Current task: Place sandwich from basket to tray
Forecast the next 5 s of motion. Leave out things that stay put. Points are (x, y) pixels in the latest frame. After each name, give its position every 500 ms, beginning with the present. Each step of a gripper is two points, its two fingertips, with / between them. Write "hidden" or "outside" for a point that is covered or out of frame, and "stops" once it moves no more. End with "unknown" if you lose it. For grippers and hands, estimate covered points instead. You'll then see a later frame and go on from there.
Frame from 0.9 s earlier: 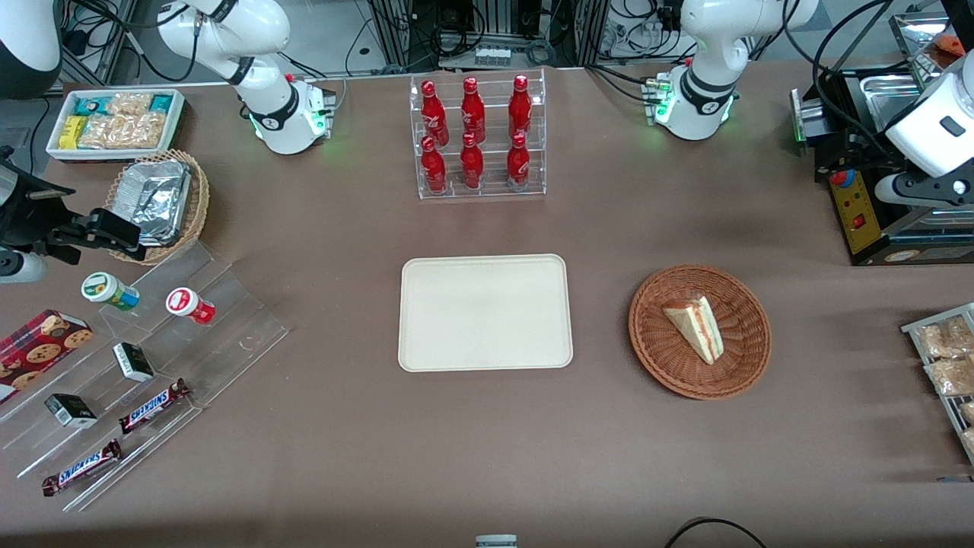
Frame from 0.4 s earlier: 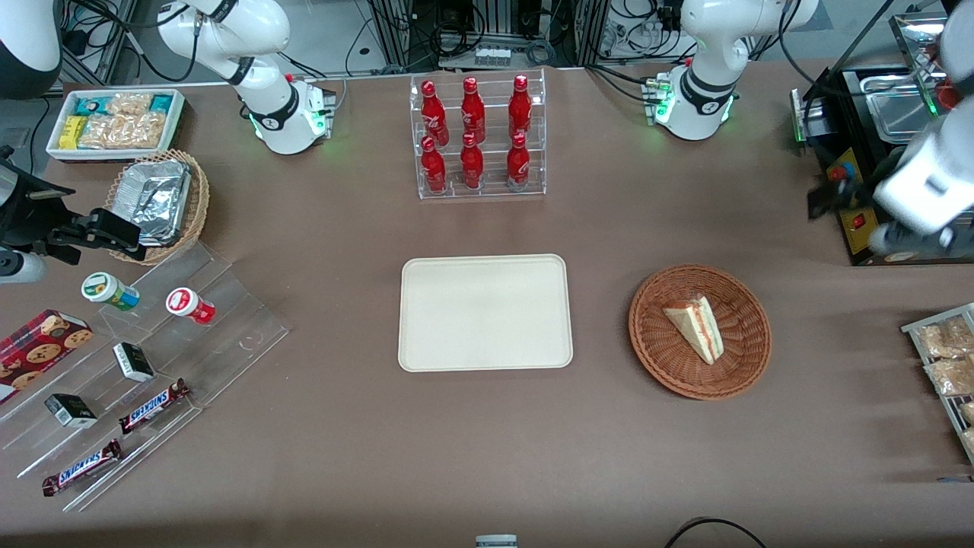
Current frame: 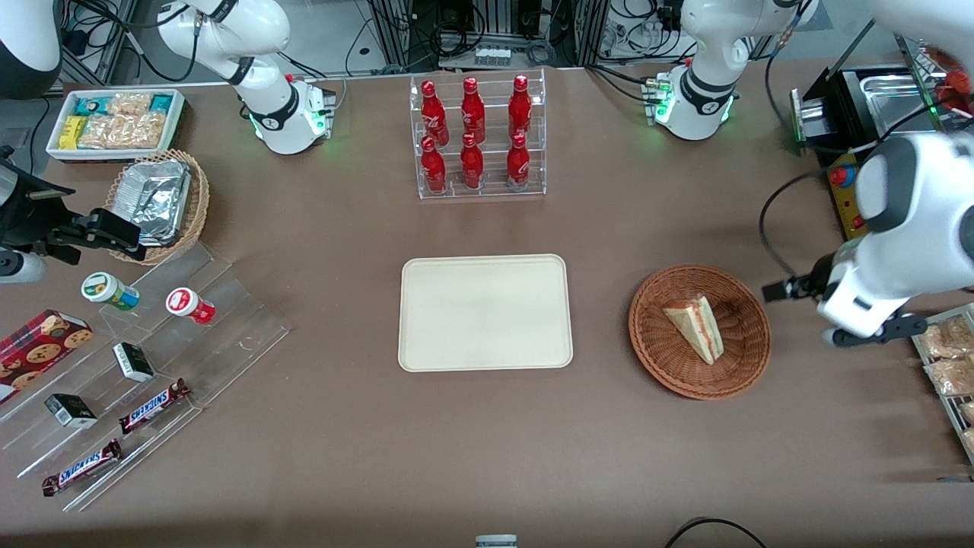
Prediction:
wrapped triangular sandwich: (696, 327) (696, 327) (696, 327) (696, 327) (696, 327) (706, 318) (642, 305) (552, 292) (498, 295) (486, 299) (482, 298)
gripper: (769, 295)/(820, 286) (719, 327)/(755, 304) (691, 321)/(724, 299) (681, 320)/(715, 299) (684, 318)/(705, 304) (700, 306)/(709, 301) (651, 268)/(659, 266) (545, 248)/(553, 246) (487, 268)/(494, 267) (481, 279)/(487, 278) (474, 282)/(489, 280)

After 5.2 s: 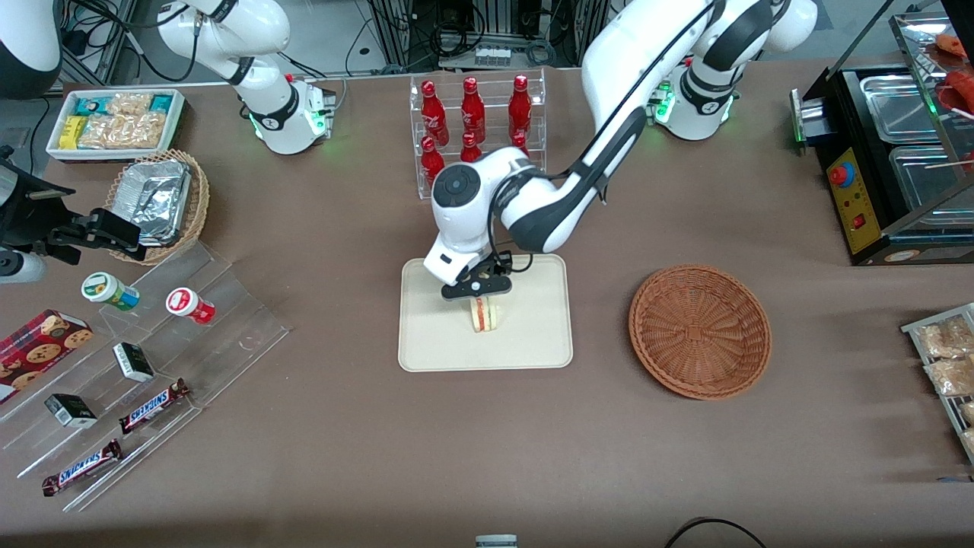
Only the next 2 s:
gripper: (464, 286)/(494, 281) (520, 252)/(567, 231) (629, 232)/(683, 209) (761, 210)/(826, 199) (813, 186)/(880, 181)

